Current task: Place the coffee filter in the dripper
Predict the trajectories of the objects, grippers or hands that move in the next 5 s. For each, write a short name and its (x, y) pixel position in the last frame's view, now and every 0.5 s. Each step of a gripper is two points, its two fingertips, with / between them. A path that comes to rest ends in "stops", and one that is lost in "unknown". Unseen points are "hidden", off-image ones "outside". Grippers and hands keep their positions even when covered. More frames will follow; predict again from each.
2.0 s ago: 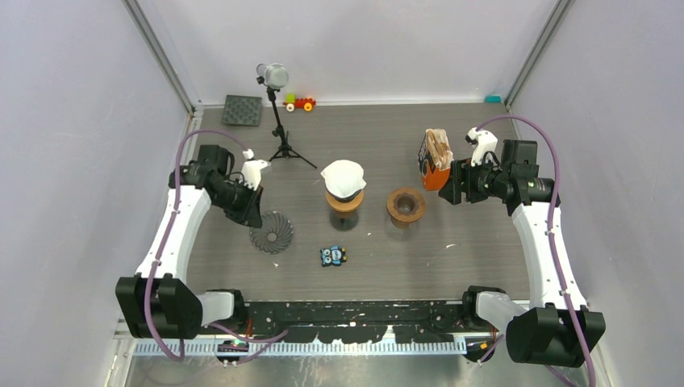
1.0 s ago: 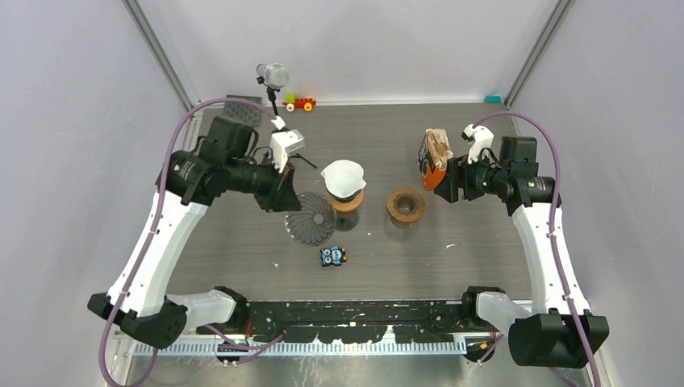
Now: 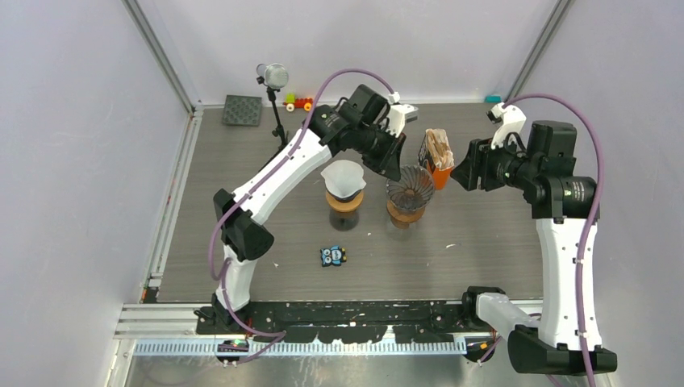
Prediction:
robot's left gripper: (398, 176)/(399, 177) (402, 181)/(403, 182) (401, 184)/(403, 185) (399, 186)/(400, 187) (396, 186)/(398, 187) (396, 188)/(397, 189) (398, 190)/(399, 191) (397, 190)/(399, 191) (396, 189)/(401, 192) (394, 188)/(399, 191) (394, 185)/(396, 186)
robot's right gripper: (453, 173)/(469, 168) (430, 184)/(444, 179) (425, 189)/(431, 187) stops

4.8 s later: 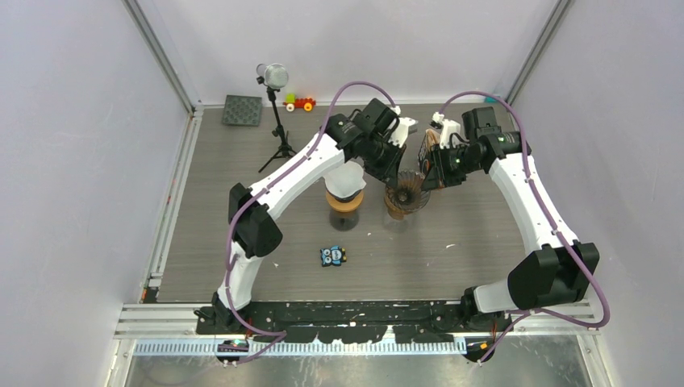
robot's left gripper: (395, 186)/(396, 186) (394, 185)/(396, 186) (395, 187)/(397, 187) (396, 187)/(397, 187) (396, 187)/(397, 188) (396, 187)/(397, 188) (396, 188)/(398, 188) (396, 187)/(398, 187) (398, 186)/(403, 188) (392, 177)/(404, 183) (396, 164)/(411, 175)
robot's right gripper: (425, 188)/(426, 188) (424, 186)/(425, 186) (425, 187)/(426, 187) (423, 187)/(424, 187) (422, 187)/(423, 187) (422, 187)/(423, 187) (422, 187)/(423, 187) (423, 186)/(424, 185) (427, 185)/(435, 184) (431, 175)/(445, 172) (454, 154)/(467, 153)

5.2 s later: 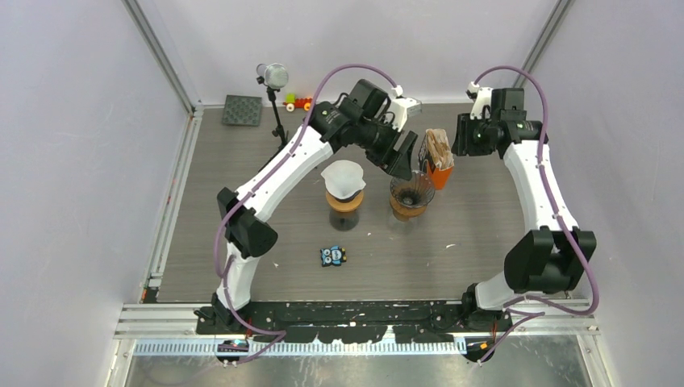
robot's left gripper: (396, 166)/(411, 177) (397, 170)/(412, 185) (397, 171)/(411, 186) (396, 172)/(410, 187) (396, 173)/(410, 188) stops
robot's right gripper: (453, 151)/(464, 150) (451, 152)/(459, 151) (450, 152)/(454, 152) (451, 150)/(452, 150) (453, 145)/(454, 145) (452, 145)/(460, 144) (455, 146)/(457, 146) (456, 145)/(456, 145) (456, 143)/(459, 143) (451, 157)/(451, 157) (448, 146)/(458, 145)

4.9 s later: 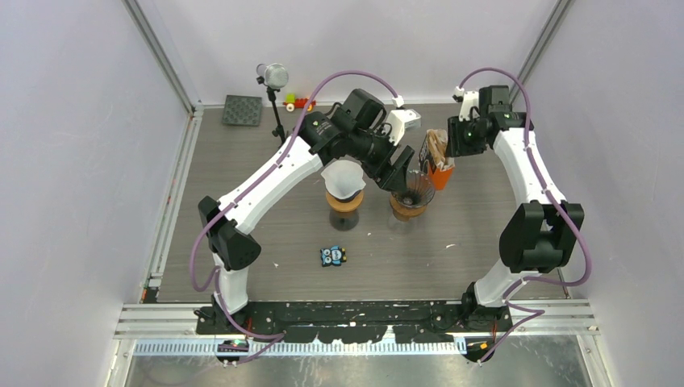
brown paper coffee filter: (440, 149) (440, 149) (440, 149) (440, 149) (441, 148) (443, 145) (445, 143) (448, 142) stops
robot's right gripper: (447, 155)/(457, 154) (450, 141)/(458, 140) (448, 144)/(454, 143) (447, 145)/(450, 145) (450, 139)/(450, 139) (450, 134)/(455, 134) (451, 140)/(462, 139) (458, 147)/(463, 146) (460, 144)/(460, 144) (463, 141)/(463, 141) (456, 155)/(456, 155)

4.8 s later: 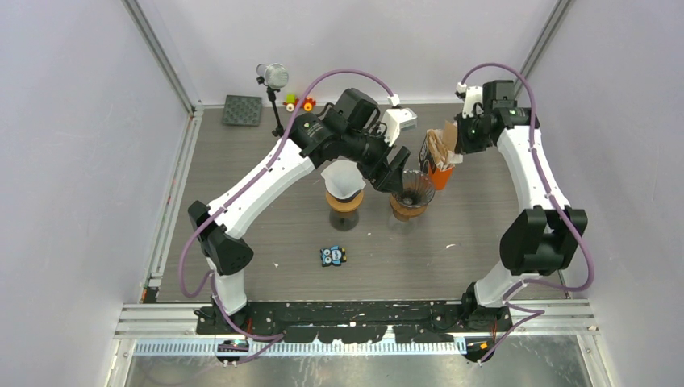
brown paper coffee filter: (449, 138) (448, 138) (448, 138) (448, 138) (448, 138) (448, 135) (447, 133) (442, 125) (437, 113) (433, 117) (405, 162)
robot's left gripper: (390, 173)/(403, 191) (389, 173)/(403, 191) (389, 173)/(403, 191) (389, 173)/(403, 191) (389, 173)/(403, 191) (389, 173)/(403, 191) (389, 173)/(402, 191) (389, 173)/(402, 191) (387, 171)/(401, 190) (374, 151)/(390, 177) (364, 146)/(371, 181)
robot's right gripper: (457, 151)/(457, 151) (456, 150)/(459, 150) (456, 133)/(470, 130) (453, 135)/(461, 134) (455, 134)/(456, 134) (455, 130)/(455, 130) (451, 129)/(451, 129) (444, 122)/(444, 122) (452, 106)/(452, 106) (451, 110)/(451, 110) (413, 171)/(413, 171)

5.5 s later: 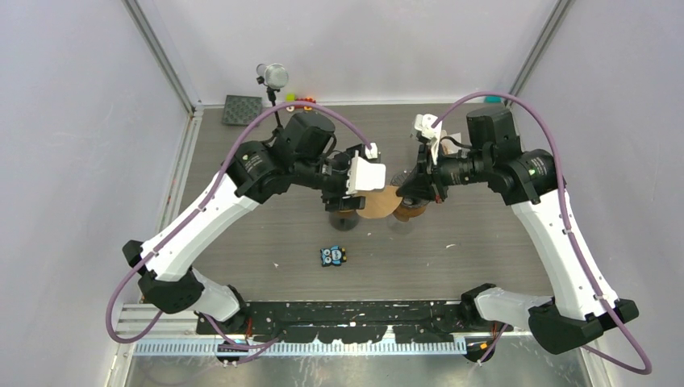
brown paper coffee filter: (379, 202) (378, 206) (370, 206) (356, 196) (356, 193) (359, 180) stops
robot's left gripper: (367, 176)/(364, 205) (373, 189)/(371, 208) (378, 200)/(377, 202) (357, 191)/(358, 192) (351, 187)/(351, 188) (353, 173)/(353, 174) stops
robot's right gripper: (397, 191)/(397, 191) (397, 192)/(397, 192) (396, 194)/(396, 194) (394, 196)/(397, 184) (390, 195)/(391, 182) (385, 199)/(385, 192) (381, 191)/(381, 187) (382, 188)/(382, 185) (390, 205)/(391, 199) (384, 199)/(385, 193) (380, 197)/(380, 192)

